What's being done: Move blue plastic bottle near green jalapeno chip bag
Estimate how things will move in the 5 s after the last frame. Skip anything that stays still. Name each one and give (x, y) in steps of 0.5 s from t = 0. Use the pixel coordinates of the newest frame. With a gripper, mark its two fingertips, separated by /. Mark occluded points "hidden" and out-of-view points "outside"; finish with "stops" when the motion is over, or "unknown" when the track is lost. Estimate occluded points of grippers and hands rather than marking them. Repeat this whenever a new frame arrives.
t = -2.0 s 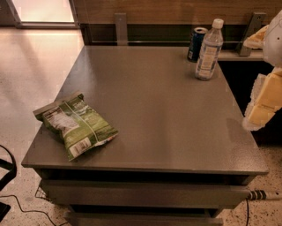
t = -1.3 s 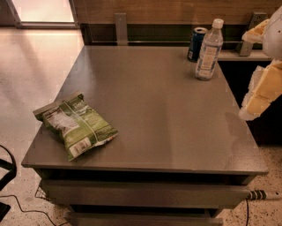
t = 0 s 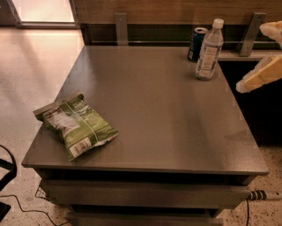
robot gripper with yellow fingers: (239, 88)/(262, 28) (237, 86)/(264, 29) (234, 80)/(264, 32) (230, 73)/(262, 36) (225, 67)/(260, 41) (216, 70)/(244, 49) (210, 72)/(233, 52) (205, 66)/(225, 46) (200, 60)/(215, 44) (200, 58)/(212, 45) (199, 56)/(208, 47)

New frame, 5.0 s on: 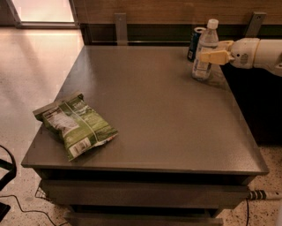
clear plastic bottle with blue label: (205, 52) (205, 48) (204, 44) (192, 43) (174, 55) (160, 78) (163, 78) (162, 79) (157, 80) (152, 81) (145, 86)
robot gripper with yellow fingers: (199, 56)/(208, 47) (198, 53)/(208, 43) (198, 49)/(207, 38) (181, 50)/(193, 38) (162, 64)/(175, 51) (149, 85)/(163, 73) (150, 85)/(167, 72) (150, 87)/(166, 73) (145, 89)/(161, 74) (140, 91)/(154, 76) (133, 96)/(147, 80)

